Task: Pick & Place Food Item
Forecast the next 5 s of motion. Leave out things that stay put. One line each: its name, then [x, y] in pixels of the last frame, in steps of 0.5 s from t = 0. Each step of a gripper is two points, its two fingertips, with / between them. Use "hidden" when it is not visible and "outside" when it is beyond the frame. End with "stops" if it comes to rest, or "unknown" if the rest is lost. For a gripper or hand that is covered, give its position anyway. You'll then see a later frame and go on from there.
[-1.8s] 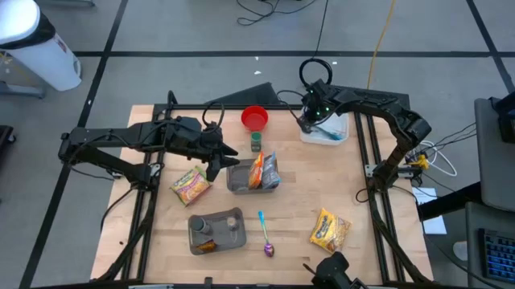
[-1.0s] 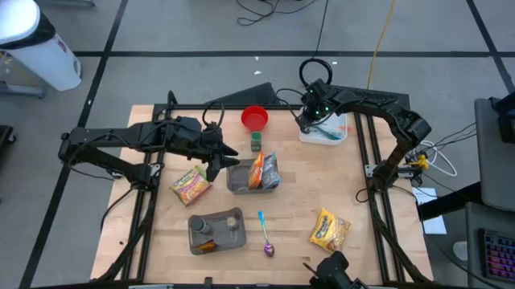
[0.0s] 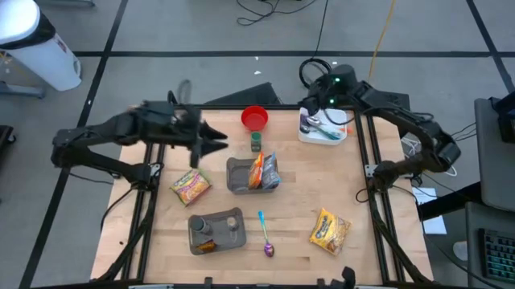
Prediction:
robot's left gripper: [228, 137]/[229, 145] [205, 126]/[204, 135] [210, 125]/[210, 134] [213, 124]/[213, 134] [213, 118]/[213, 127] stops
robot's right gripper: [297, 103]/[302, 100] [304, 108]/[309, 104] [322, 132]/[327, 126] [327, 132]/[331, 126] [330, 131]/[332, 127] [331, 125]/[331, 125] [327, 118]/[327, 117] [329, 124]/[332, 117] [328, 126]/[331, 117] [332, 127]/[334, 119] [334, 126]/[335, 122]

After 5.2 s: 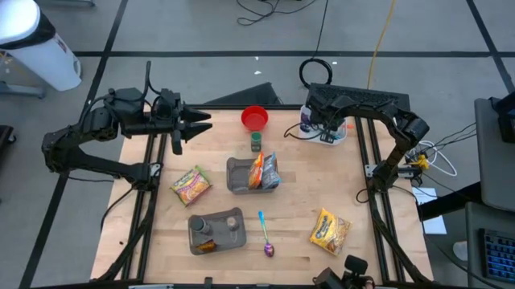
white plastic bin of utensils: [323, 124] [323, 124] [322, 124] [310, 122] [300, 122] [300, 123] [304, 124] [309, 124] stops
robot's left gripper: [212, 116]/[213, 124] [212, 116]/[213, 124] [212, 116]/[213, 124] [212, 116]/[213, 124] [212, 116]/[213, 124] [212, 116]/[213, 124] [212, 116]/[213, 124] [212, 116]/[213, 124] [221, 117]/[222, 126] [208, 131]/[211, 139] [182, 158]/[186, 165]
robot's right gripper: [333, 124]/[333, 123] [333, 123]/[333, 123] [328, 119]/[328, 119] [316, 117]/[316, 117] [306, 125]/[306, 125] [299, 126]/[300, 125] [308, 126]/[313, 122] [322, 119]/[327, 115] [309, 100]/[315, 97] [285, 112]/[286, 106] [267, 151]/[269, 143]

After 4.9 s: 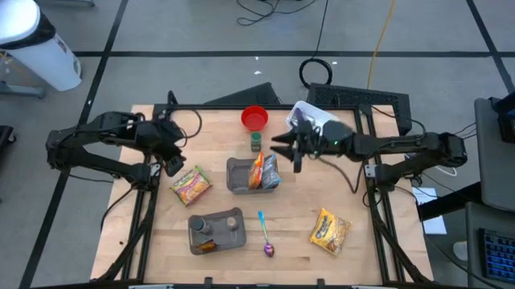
pink and green ramen packet: [191, 185] [191, 185] [191, 185] [190, 186] [190, 187] [189, 188] [193, 174] [198, 157] [207, 135] [220, 126] [230, 124]
robot's left gripper: [183, 153]/[187, 160] [191, 174]/[194, 181] [188, 163]/[193, 167] [190, 164]/[196, 167] [191, 170]/[196, 174] [194, 174]/[195, 175] [196, 168]/[196, 168] [200, 144]/[200, 144] [202, 123]/[202, 123] [218, 112]/[218, 112] [234, 110]/[234, 110]
robot's right gripper: [270, 146]/[271, 139] [264, 153]/[265, 146] [264, 152]/[265, 145] [264, 149]/[266, 143] [265, 153]/[266, 146] [265, 154]/[267, 147] [265, 154]/[267, 147] [264, 150]/[266, 144] [264, 140]/[267, 134] [248, 132]/[252, 124] [243, 130]/[248, 123]

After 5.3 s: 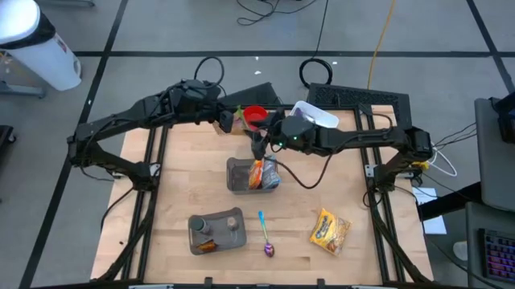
pink and green ramen packet: [232, 121] [236, 121] [237, 120] [237, 124] [241, 132] [249, 149] [253, 158] stops
robot's left gripper: [237, 108]/[237, 108] [238, 106]/[238, 106] [240, 109]/[240, 109] [240, 111]/[242, 113] [239, 106]/[243, 117] [246, 103]/[247, 117] [263, 123]/[260, 136] [264, 140]/[261, 152] [264, 145]/[262, 156] [263, 146]/[261, 154] [263, 148]/[262, 152]
robot's right gripper: [244, 130]/[249, 122] [247, 126]/[250, 121] [249, 125]/[249, 124] [247, 129]/[247, 129] [255, 133]/[255, 133] [264, 152]/[264, 152] [265, 156]/[265, 156] stops

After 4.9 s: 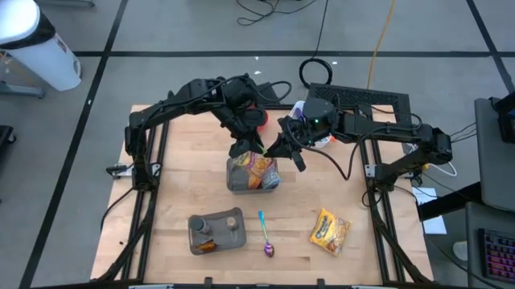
pink and green ramen packet: [253, 160] [253, 160] [253, 160] [252, 157] [247, 146] [222, 124] [221, 130] [240, 148] [252, 160] [249, 163] [245, 166]
robot's left gripper: [263, 148]/[262, 152] [263, 148]/[262, 152] [261, 149]/[260, 153] [260, 152]/[260, 152] [254, 147]/[254, 147] [224, 108]/[224, 108] [214, 118]/[214, 118] [245, 145]/[245, 145] [252, 153]/[252, 153] [240, 147]/[240, 147] [241, 157]/[241, 157]
robot's right gripper: [264, 156]/[264, 156] [265, 157]/[265, 157] [265, 157]/[265, 157] [265, 157]/[265, 157] [270, 144]/[269, 138] [289, 122]/[293, 113] [309, 139]/[312, 130] [313, 147]/[314, 139] [313, 153]/[314, 146] stops

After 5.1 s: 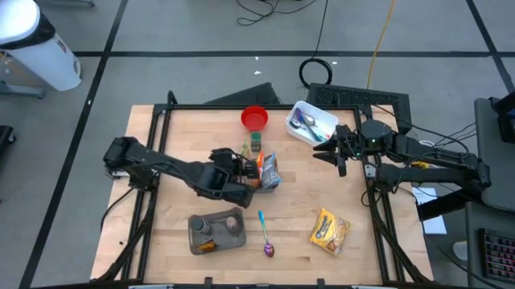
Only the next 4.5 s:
robot's left gripper: [242, 158]/[242, 158] [245, 160]/[245, 160] [253, 152]/[253, 152] [253, 158]/[253, 158] [255, 163]/[255, 163] [255, 165]/[255, 165] [252, 166]/[259, 166] [249, 134]/[257, 136] [245, 111]/[249, 112] [246, 143]/[243, 153]
robot's right gripper: [312, 155]/[313, 149] [312, 155]/[312, 150] [312, 155]/[312, 150] [311, 153]/[312, 147] [311, 153]/[312, 147] [311, 153]/[312, 147] [311, 153]/[312, 148] [309, 149]/[309, 144] [305, 139]/[304, 135] [291, 155]/[283, 148]

